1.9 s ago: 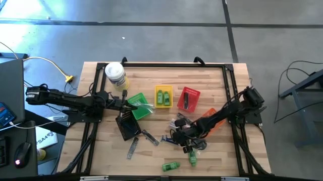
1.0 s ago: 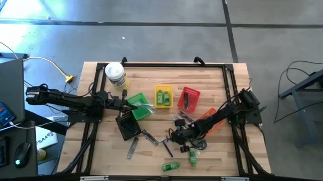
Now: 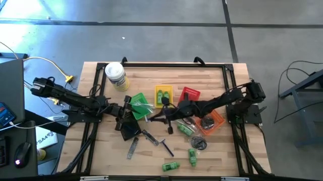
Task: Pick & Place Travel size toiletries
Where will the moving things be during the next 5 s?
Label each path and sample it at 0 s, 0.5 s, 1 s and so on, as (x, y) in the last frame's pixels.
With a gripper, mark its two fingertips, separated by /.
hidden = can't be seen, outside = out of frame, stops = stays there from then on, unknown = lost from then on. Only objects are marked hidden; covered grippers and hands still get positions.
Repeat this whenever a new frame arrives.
blue disposable razor: (151, 120) (151, 118) (151, 117) (150, 116) (146, 114) hidden hidden hidden hidden (129, 128) (129, 128)
robot's left gripper: (141, 115)/(138, 121) (152, 113)/(151, 120) (154, 115)/(153, 118) (153, 117)/(153, 118) (148, 112)/(148, 113) (134, 116)/(134, 117) (130, 122)/(130, 123) (129, 124)/(128, 125) (131, 122)/(128, 127) (134, 121)/(132, 125) (133, 106)/(133, 106)
robot's right gripper: (152, 120)/(151, 119) (151, 116)/(151, 116) (151, 115)/(151, 114) (152, 118)/(151, 114) (164, 115)/(164, 105) (189, 123)/(189, 121) (194, 127)/(194, 127) (194, 127)/(194, 127) (194, 127)/(194, 127) (194, 128)/(194, 128) (193, 124)/(193, 124)

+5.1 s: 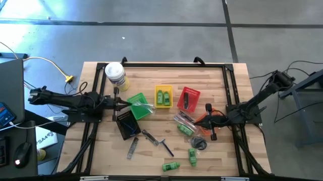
robot's left gripper: (132, 104)/(132, 104) (132, 104)/(132, 104) (132, 104)/(132, 104) (132, 106)/(132, 106) (132, 107)/(132, 107) (132, 107)/(132, 107) (132, 107)/(132, 107) (132, 107)/(132, 107) (132, 107)/(132, 107) (133, 111)/(133, 111) (134, 110)/(134, 111)
robot's right gripper: (194, 124)/(194, 124) (198, 120)/(198, 120) (204, 111)/(204, 111) (203, 110)/(203, 110) (201, 118)/(201, 117) (200, 114)/(199, 114) (199, 115)/(198, 114) stops

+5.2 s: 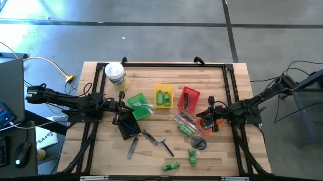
robot's left gripper: (135, 111)/(135, 111) (135, 111)/(135, 111) (135, 111)/(135, 111) (135, 110)/(135, 110) (140, 117)/(140, 117) stops
robot's right gripper: (197, 115)/(197, 115) (196, 115)/(196, 115) (196, 114)/(196, 114) (196, 114)/(196, 114) (196, 114)/(196, 114) (196, 114)/(196, 114) (192, 126)/(192, 126) (189, 138)/(189, 137) (197, 143)/(195, 137) (198, 141)/(196, 136) (197, 140)/(197, 138)

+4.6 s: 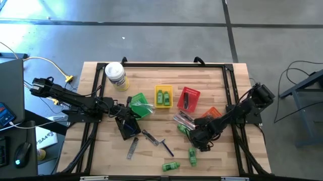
clear bag of black hair ties: (198, 142) (196, 143) (193, 143) (199, 136) (205, 129) (208, 122) (207, 120) (208, 122) (209, 123) stops
robot's right gripper: (197, 141)/(196, 135) (197, 139)/(197, 139) (190, 139)/(190, 139) (200, 130)/(200, 130) (206, 125)/(206, 124) (205, 117)/(205, 117) (207, 111)/(207, 111) (211, 115)/(211, 115) (211, 114)/(211, 114) (209, 118)/(209, 118) (209, 122)/(210, 117)

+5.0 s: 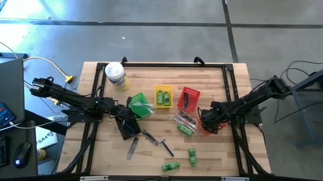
robot's left gripper: (141, 118)/(141, 118) (141, 118)/(141, 118) (141, 118)/(141, 118) (141, 118)/(141, 118) (141, 118)/(141, 118) (141, 118)/(141, 118) (141, 118)/(141, 118) (142, 117)/(142, 117) (150, 128)/(150, 128) (154, 137)/(149, 143) (155, 135)/(149, 143)
robot's right gripper: (209, 122)/(210, 117) (198, 117)/(198, 112) (202, 127)/(201, 126) (203, 121)/(202, 121) stops

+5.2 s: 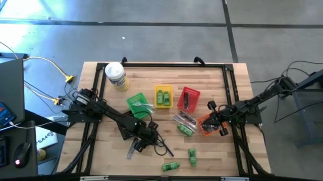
robot's left gripper: (154, 135)/(149, 143) (153, 137)/(150, 140) (151, 138)/(150, 139) (150, 141)/(150, 141) (153, 142)/(153, 142) (155, 141)/(155, 141) (157, 142)/(152, 149) (156, 139)/(151, 146) (156, 136)/(155, 138) (155, 141)/(155, 141) (158, 142)/(158, 142)

